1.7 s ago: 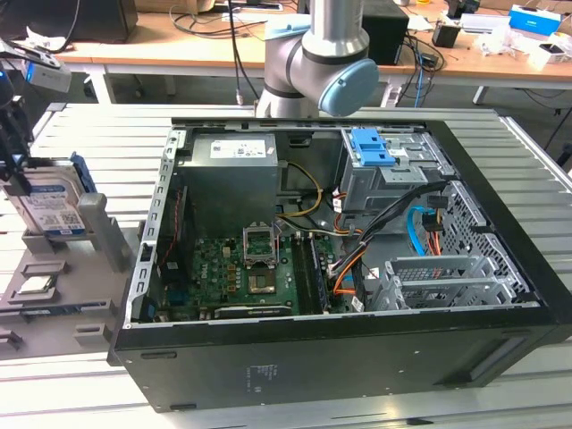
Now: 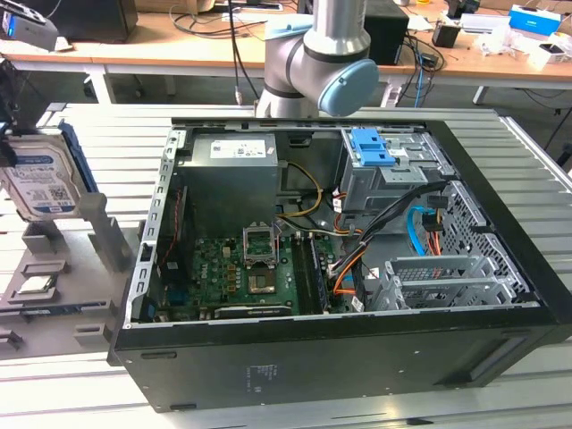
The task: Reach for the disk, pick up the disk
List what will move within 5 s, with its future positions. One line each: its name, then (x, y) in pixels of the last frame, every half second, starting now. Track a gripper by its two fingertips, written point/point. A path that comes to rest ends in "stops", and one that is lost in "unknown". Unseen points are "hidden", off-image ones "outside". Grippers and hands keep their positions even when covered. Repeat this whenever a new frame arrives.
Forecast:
hard disk in blue caddy: (42, 175) (39, 165) (35, 156) (33, 150) (30, 144) (27, 137) (24, 130) (20, 122) (17, 113) (14, 107) (10, 99)
black robot gripper: (6, 164)/(12, 155) (2, 152)/(8, 143) (0, 144)/(5, 135) outside outside outside outside outside outside outside outside

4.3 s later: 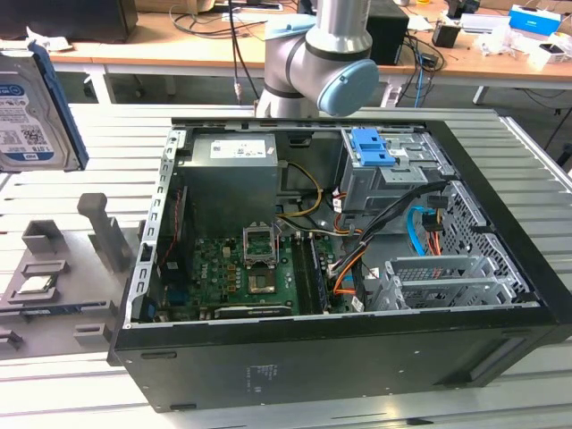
hard disk in blue caddy: (15, 110) (11, 102) (7, 94) (4, 85) (2, 78) (0, 70) (0, 65) (4, 63) (11, 63) (22, 63) (45, 64)

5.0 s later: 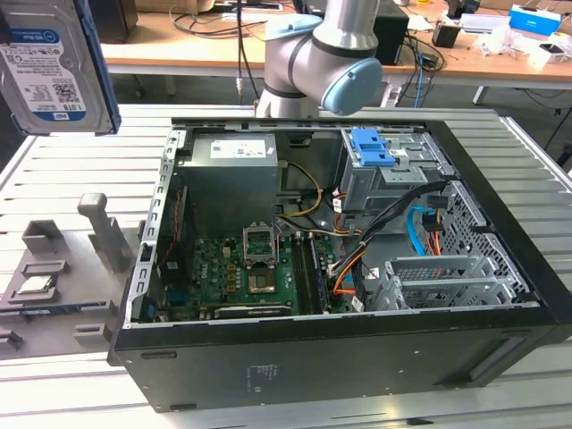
hard disk in blue caddy: (45, 64) (63, 64) (85, 65) (113, 65) (132, 65) (150, 65) (169, 65) (186, 65) (203, 66) (220, 66) (236, 66)
black robot gripper: (1, 41)/(9, 34) (19, 42)/(28, 35) (42, 42)/(51, 35) (73, 43)/(81, 36) (94, 44)/(102, 36) (115, 44)/(122, 36) (135, 44)/(141, 37) (153, 44)/(159, 37) (172, 45)/(176, 37) (190, 45)/(193, 37) (207, 46)/(210, 38)

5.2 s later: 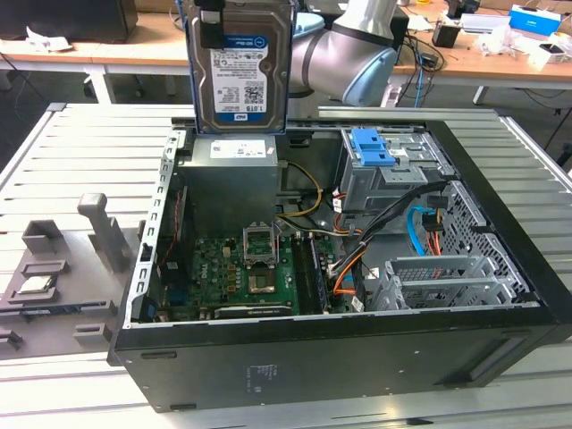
hard disk in blue caddy: (240, 66) (256, 67) (273, 67) (291, 68) (305, 68) (322, 68) (333, 69) (338, 70) (339, 71) (340, 74) (341, 76)
black robot gripper: (212, 46)/(214, 38) (228, 46)/(230, 38) (247, 47)/(249, 39) (268, 47)/(269, 39) (283, 48)/(283, 40) (302, 48)/(301, 40) (314, 48)/(312, 40) (319, 49)/(317, 41) (320, 52)/(318, 43) stops

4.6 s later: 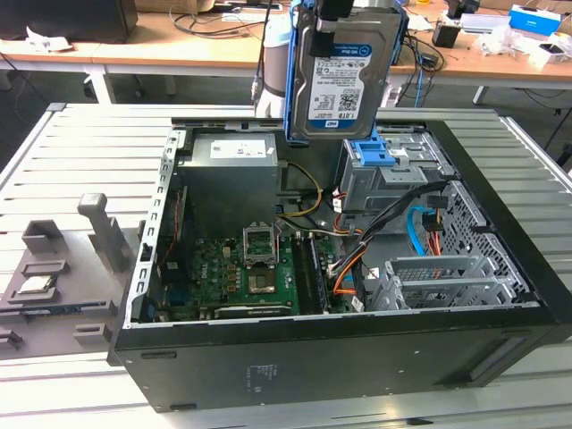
hard disk in blue caddy: (340, 75) (341, 77) (342, 79) (343, 82) (344, 84) (345, 87) (346, 90) (347, 93) (349, 97) (350, 100) (352, 104)
black robot gripper: (321, 55)/(319, 46) (321, 56)/(320, 48) (322, 58)/(320, 50) (323, 61)/(321, 53) (323, 64)/(322, 55) (324, 67)/(323, 58) (326, 70)/(324, 61) (327, 73)/(325, 64) (328, 77)/(327, 68) (329, 80)/(328, 71) (330, 84)/(328, 74)

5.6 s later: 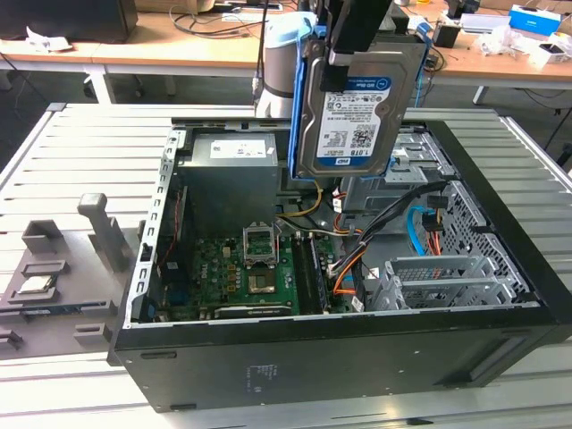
hard disk in blue caddy: (354, 110) (356, 114) (357, 119) (359, 124) (361, 131) (364, 136) (366, 140) (370, 149) (381, 158) (397, 167) (413, 177)
black robot gripper: (333, 89)/(330, 80) (334, 94)/(331, 84) (336, 98)/(333, 88) (338, 104)/(335, 94) (340, 111)/(337, 100) (342, 116)/(339, 105) (344, 121)/(341, 109) (347, 130)/(343, 117) (358, 140)/(354, 127) (376, 150)/(370, 137) (393, 161)/(387, 148)

